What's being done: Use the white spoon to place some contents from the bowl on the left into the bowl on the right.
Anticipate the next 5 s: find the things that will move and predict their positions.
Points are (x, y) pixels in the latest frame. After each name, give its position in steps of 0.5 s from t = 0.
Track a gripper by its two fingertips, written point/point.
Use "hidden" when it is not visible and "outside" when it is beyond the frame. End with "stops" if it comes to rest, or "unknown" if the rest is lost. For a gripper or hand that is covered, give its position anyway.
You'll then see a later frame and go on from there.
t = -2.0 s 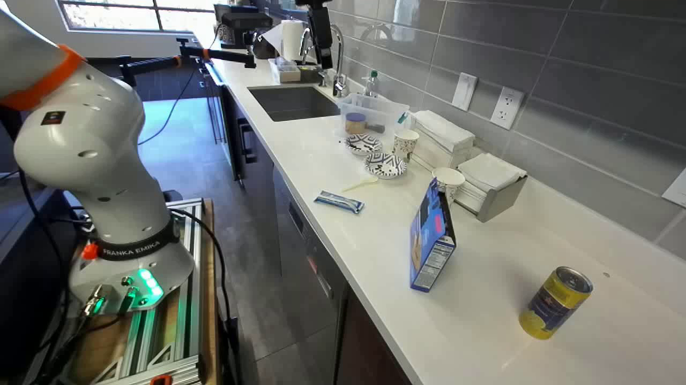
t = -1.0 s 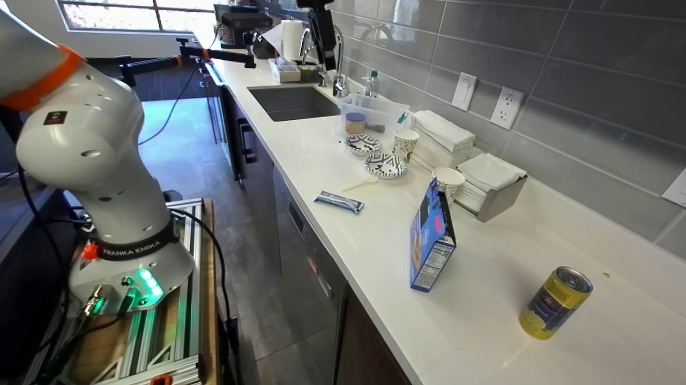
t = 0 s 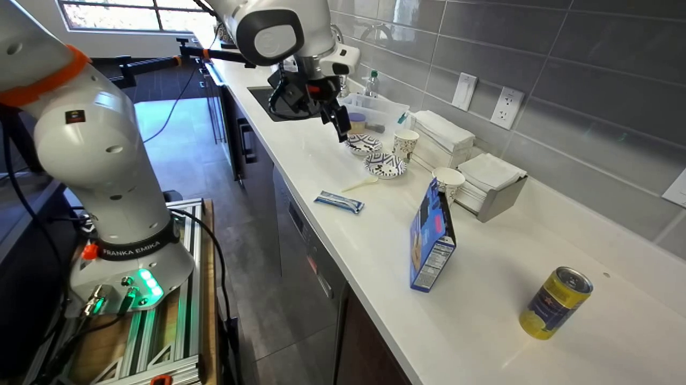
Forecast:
white plastic spoon: (361, 184) (361, 184) (361, 184) (361, 184) (361, 184) (361, 184) (361, 184) (361, 184) (361, 184) (358, 182) (342, 170)
gripper: (343, 140)/(327, 124) (351, 158)/(335, 143) (348, 173)/(333, 158) (342, 185)/(328, 170) (346, 177)/(330, 163) (355, 179)/(339, 166) (361, 188)/(344, 175) (362, 189)/(349, 178) (361, 186)/(357, 183) (357, 184)/(355, 182) (335, 173)/(333, 171)

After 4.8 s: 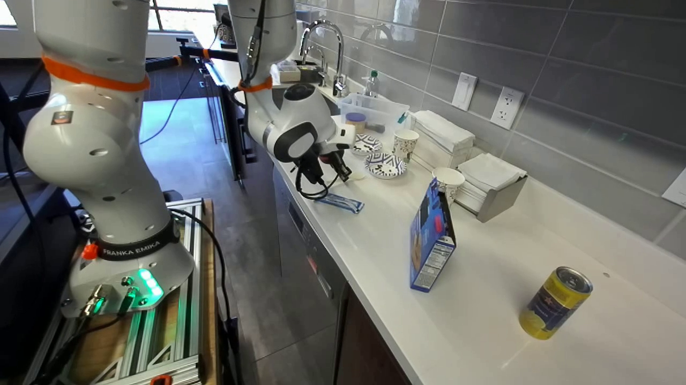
white plastic spoon: (349, 178) (331, 158) (350, 138) (353, 133) (353, 135) (353, 138) (353, 139) (354, 142) stops
gripper: (346, 179)/(344, 177) (326, 162)/(324, 160) (345, 143)/(343, 141) (346, 138)/(343, 136) (348, 137)/(346, 135) (347, 140)/(345, 137) (348, 140)/(346, 137) (351, 140)/(350, 138) stops

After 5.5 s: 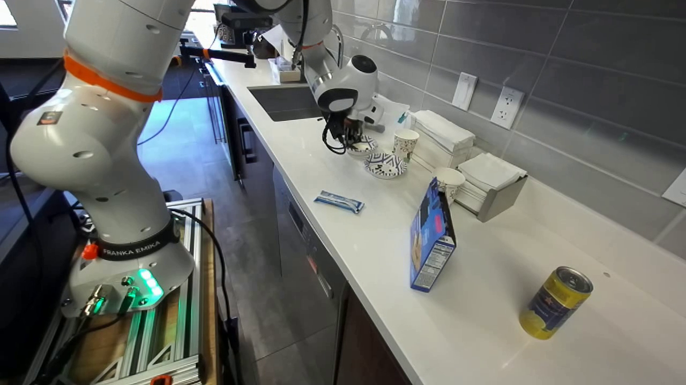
gripper: (349, 144)/(348, 142) (342, 138)/(340, 136) (340, 136)/(339, 133) (340, 135)/(340, 132) (338, 135)/(338, 132) (336, 135)/(336, 132) (338, 137)/(338, 134) (338, 133)/(338, 130) (336, 135)/(337, 132) (338, 139)/(338, 136) (339, 142)/(340, 138)

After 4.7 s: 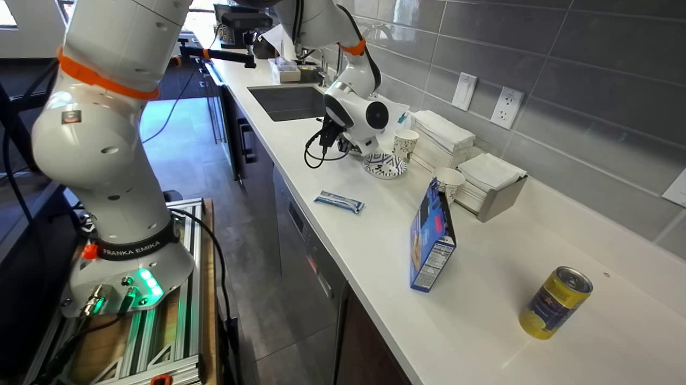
white plastic spoon: (350, 149) (350, 149) (352, 149) (356, 149) (363, 150) (365, 150) (366, 150) (364, 147) (364, 142) (366, 139) (369, 146)
gripper: (339, 140)/(339, 137) (338, 143)/(338, 139) (340, 144)/(339, 141) (344, 145)/(344, 142) (350, 147)/(349, 144) (355, 147)/(354, 145) (359, 148)/(358, 146) (357, 145)/(355, 142) (358, 138)/(356, 136) (365, 137)/(363, 135) (372, 146)/(369, 144)

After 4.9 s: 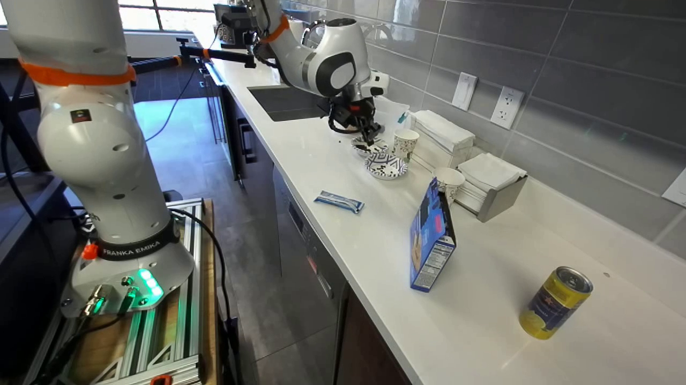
white plastic spoon: (370, 145) (363, 150) (368, 150) (374, 149) (378, 148) (381, 148) (383, 147) (378, 145) (366, 141) (352, 141) (346, 149)
gripper: (371, 144)/(369, 143) (364, 152)/(362, 151) (370, 147)/(367, 147) (379, 149)/(376, 150) (385, 148)/(381, 150) (384, 146)/(381, 148) (387, 144)/(384, 147) (387, 143)/(384, 145) (373, 140)/(369, 140) (353, 142)/(350, 141) (344, 149)/(341, 148)

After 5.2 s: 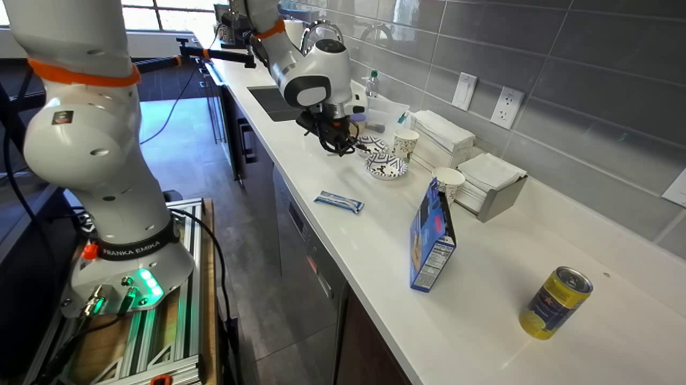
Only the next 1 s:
white plastic spoon: (345, 153) (343, 166) (341, 178)
gripper: (342, 155)/(339, 153) (342, 170)/(338, 168) (352, 155)/(336, 148)

